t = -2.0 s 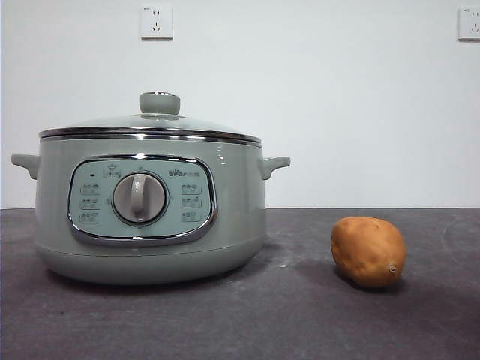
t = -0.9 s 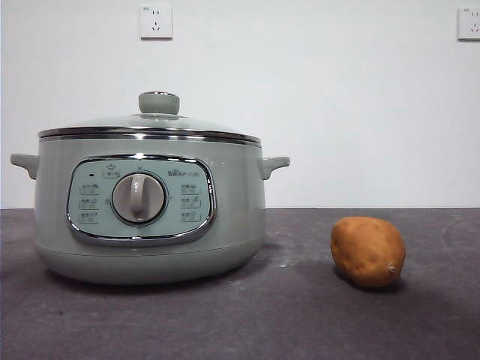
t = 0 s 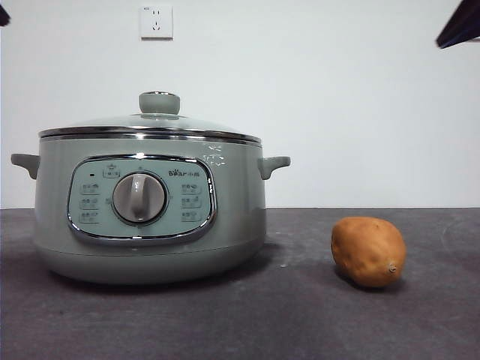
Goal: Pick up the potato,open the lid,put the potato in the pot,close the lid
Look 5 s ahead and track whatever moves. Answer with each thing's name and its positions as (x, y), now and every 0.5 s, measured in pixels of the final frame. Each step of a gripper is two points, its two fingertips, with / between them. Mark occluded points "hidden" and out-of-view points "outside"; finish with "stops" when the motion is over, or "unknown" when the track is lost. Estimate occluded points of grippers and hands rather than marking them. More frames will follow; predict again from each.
orange-brown potato: (368, 252) (368, 252) (369, 252) (374, 246) (392, 200) (413, 155) (414, 153) (404, 128) (318, 65) (230, 71) hidden
glass pot lid with knob: (151, 124) (151, 124) (151, 124) (151, 124) (151, 124) (151, 124) (151, 124) (131, 64) hidden hidden hidden
left gripper: (9, 20)/(5, 25) (39, 14)/(2, 41) (39, 14)/(2, 41) (42, 14)/(6, 42) (77, 23)/(43, 51) (154, 63)/(119, 80) (178, 99)/(137, 105) (166, 41)/(122, 43) outside outside outside
right gripper: (437, 42)/(440, 47) (396, 50)/(442, 90) (329, 163)/(409, 183) (340, 254)/(408, 257) (359, 210)/(428, 204) (377, 165)/(449, 160) (378, 163)/(450, 158) (369, 138)/(440, 133) (288, 70)/(345, 79) (188, 110)/(237, 119) (155, 177)/(205, 185)

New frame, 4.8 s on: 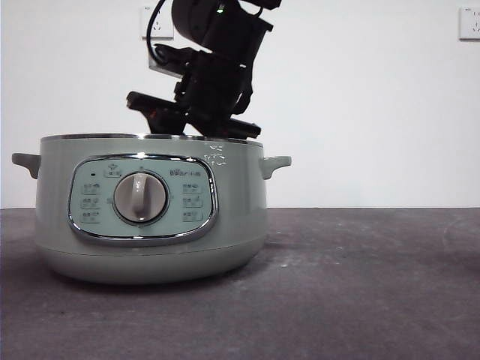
glass pot lid with knob: hidden hidden (66, 7) (121, 67) (155, 111) (150, 122) stops
left gripper: outside outside outside (188, 77)/(145, 75) (191, 94)/(148, 93) (186, 109)/(143, 107) (184, 111)/(141, 109) (188, 109)/(143, 110) (181, 80)/(137, 86) (170, 43)/(130, 52) outside
right gripper: (160, 173)/(208, 181) (146, 182)/(200, 191) (183, 70)/(240, 77) outside outside outside outside outside outside outside outside

